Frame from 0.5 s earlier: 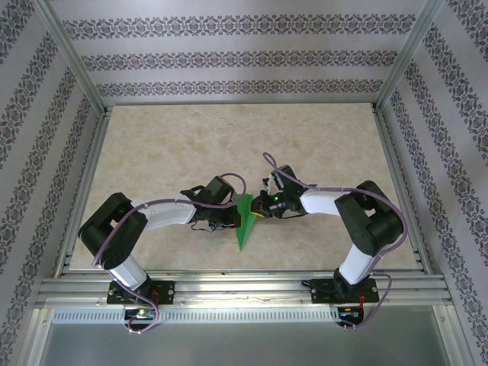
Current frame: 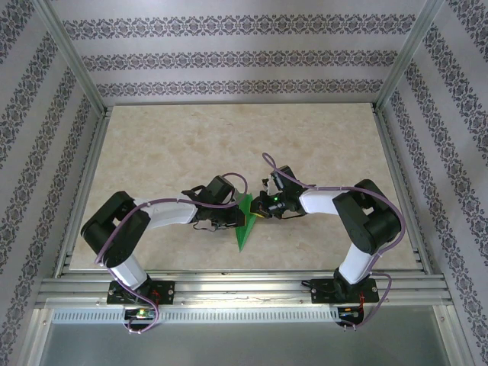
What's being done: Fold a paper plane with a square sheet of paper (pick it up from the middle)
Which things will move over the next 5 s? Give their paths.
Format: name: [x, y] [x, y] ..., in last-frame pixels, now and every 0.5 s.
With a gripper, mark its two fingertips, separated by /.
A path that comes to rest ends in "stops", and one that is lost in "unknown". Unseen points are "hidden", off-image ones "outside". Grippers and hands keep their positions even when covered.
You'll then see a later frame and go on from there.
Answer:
green paper plane: [243, 217] [244, 217] [245, 217] [246, 217] [241, 207] [239, 209] [239, 210] [238, 210] [237, 210] [237, 207] [236, 201]
robot's left gripper: [239, 225]/[244, 224] [242, 225]/[246, 224] [245, 224]/[248, 224] [243, 224]/[243, 224] [239, 208]/[239, 208] [235, 212]/[236, 212] [235, 214]/[236, 214] [234, 215]/[236, 215] [232, 215]/[236, 216] [229, 212]/[238, 213] [228, 205]/[241, 206]
robot's right gripper: [250, 211]/[251, 212] [249, 210]/[250, 211] [249, 211]/[250, 211] [249, 208]/[252, 210] [259, 200]/[263, 202] [260, 202]/[264, 205] stops

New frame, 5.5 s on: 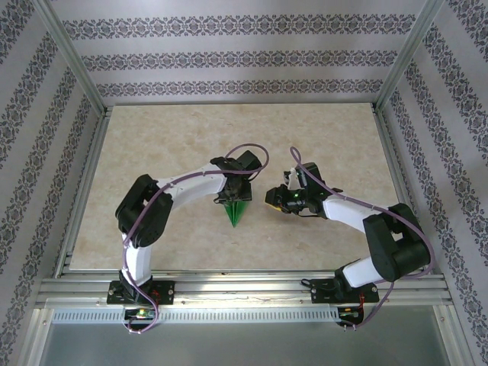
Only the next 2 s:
robot's left gripper: [229, 198]/[244, 197] [211, 181]/[238, 180] [133, 185]/[162, 178] [139, 187]/[166, 185] [142, 174]/[168, 173]
robot's right gripper: [264, 200]/[269, 203] [277, 180]/[289, 184] [315, 164]/[340, 164] [314, 175]/[339, 174] [315, 166]/[340, 166]

